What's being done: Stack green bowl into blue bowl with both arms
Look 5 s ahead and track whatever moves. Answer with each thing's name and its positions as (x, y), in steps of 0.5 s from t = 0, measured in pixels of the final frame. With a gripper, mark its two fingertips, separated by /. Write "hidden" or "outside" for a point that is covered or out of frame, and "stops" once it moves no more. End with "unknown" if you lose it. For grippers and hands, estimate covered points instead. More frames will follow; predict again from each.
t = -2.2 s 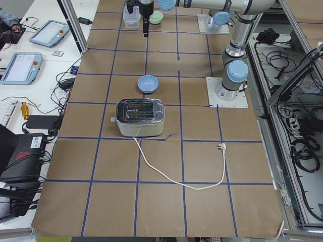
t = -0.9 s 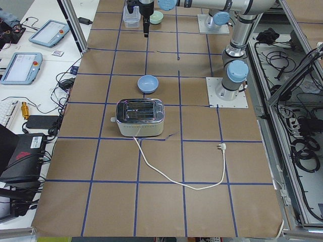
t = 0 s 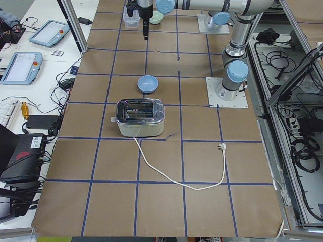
blue bowl: (148, 84) (148, 84) (148, 84) (148, 84) (146, 81) (145, 77) (146, 68) (149, 52) (149, 47) stops
left gripper: (146, 40)/(146, 38) (145, 54)/(146, 51) (145, 67)/(146, 63) (146, 79)/(147, 75) (146, 78)/(146, 74) (146, 73)/(146, 70) (147, 62)/(147, 61) (149, 47)/(149, 45) (148, 42)/(148, 40) (143, 38)/(144, 35) (143, 34)/(143, 32)

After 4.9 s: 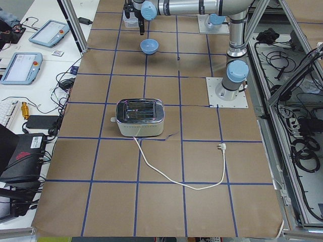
green bowl: hidden hidden hidden (145, 27) (146, 33) (147, 37) (148, 41) (149, 44) stops
left gripper: (142, 35)/(143, 32) (145, 35)/(145, 32) (146, 36)/(147, 34) (148, 37)/(148, 35) (147, 41)/(147, 39) (147, 42)/(147, 40) (146, 42)/(146, 40) (145, 42)/(145, 40) (142, 38)/(142, 36) (143, 38)/(143, 36) (145, 37)/(145, 35)
right gripper: (148, 15)/(149, 13) (145, 18)/(146, 17) (143, 23)/(145, 21) (141, 28)/(143, 26) (142, 35)/(143, 34) (143, 40)/(144, 38) (144, 44)/(145, 42) (145, 47)/(146, 45) (138, 39)/(141, 37) outside outside

